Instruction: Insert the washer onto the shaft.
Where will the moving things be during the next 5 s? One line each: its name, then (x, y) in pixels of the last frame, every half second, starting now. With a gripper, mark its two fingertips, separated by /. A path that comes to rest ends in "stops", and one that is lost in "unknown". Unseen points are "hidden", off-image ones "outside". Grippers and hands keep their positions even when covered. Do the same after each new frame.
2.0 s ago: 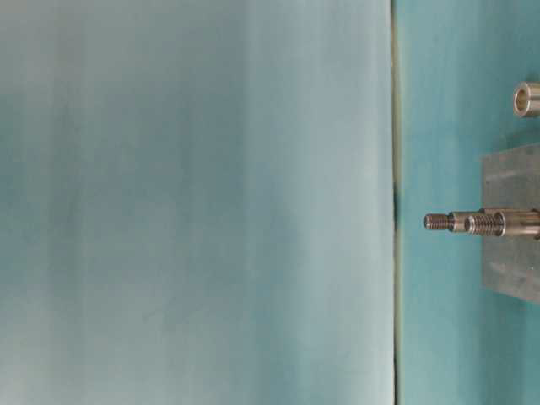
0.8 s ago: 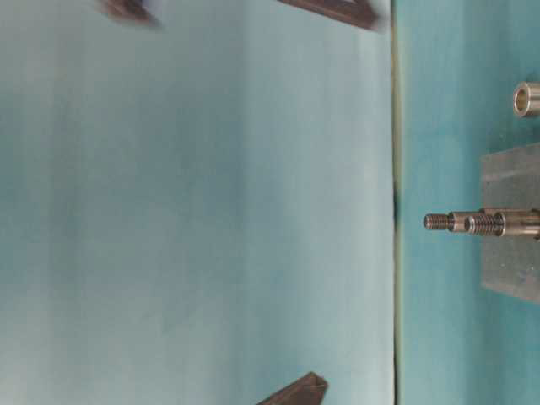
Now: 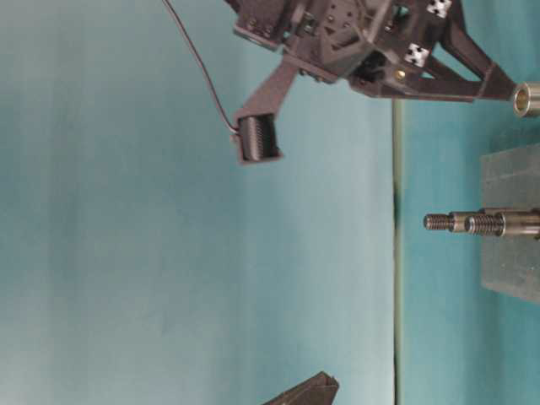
small metal sleeve washer: (528, 100) (528, 100) (528, 100) (497, 100) (400, 181) (404, 220) (419, 224) (426, 219) (437, 220) (451, 220) (464, 221)
robot's left gripper: (292, 388)/(293, 389) (298, 389)/(299, 391) (305, 388)/(306, 390) (322, 386)/(323, 387) (328, 385)/(329, 386) (329, 385)/(329, 386) (333, 389)/(334, 391) (342, 393)/(343, 394) stops
robot's right gripper: (510, 99)/(466, 102) outside/(502, 108) outside/(515, 108) (511, 104)/(492, 106) (391, 191)/(379, 188) (411, 231)/(397, 227) (423, 233)/(408, 229) (432, 228)/(417, 224) (439, 228)/(424, 224) (451, 234)/(420, 223) (435, 192)/(407, 187)

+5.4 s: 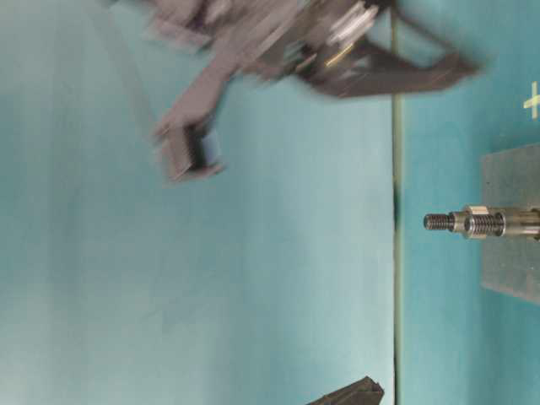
large metal sleeve washer: hidden hidden hidden hidden (455, 181) (459, 218) (486, 223) (501, 223) (516, 224) (529, 224) (529, 224)
robot's right gripper: (486, 73)/(447, 90) outside outside outside (451, 194)/(434, 193) (464, 231)/(446, 228) (492, 233)/(472, 231) (534, 234)/(490, 231) (522, 227)/(486, 222) outside/(501, 230) (479, 216)/(448, 215)

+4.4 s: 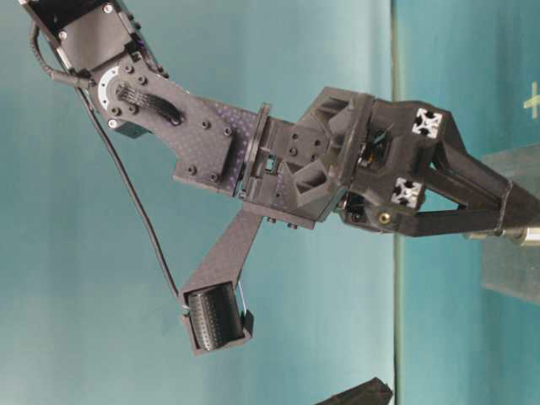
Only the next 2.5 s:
robot's left gripper: (349, 390)/(350, 391) (348, 389)/(349, 390) (344, 391)/(345, 392) outside outside outside
robot's right gripper: outside/(504, 230) (490, 230)/(458, 227) (353, 138)/(343, 146) (361, 63)/(353, 78) (352, 54)/(346, 71) (360, 48)/(352, 65)

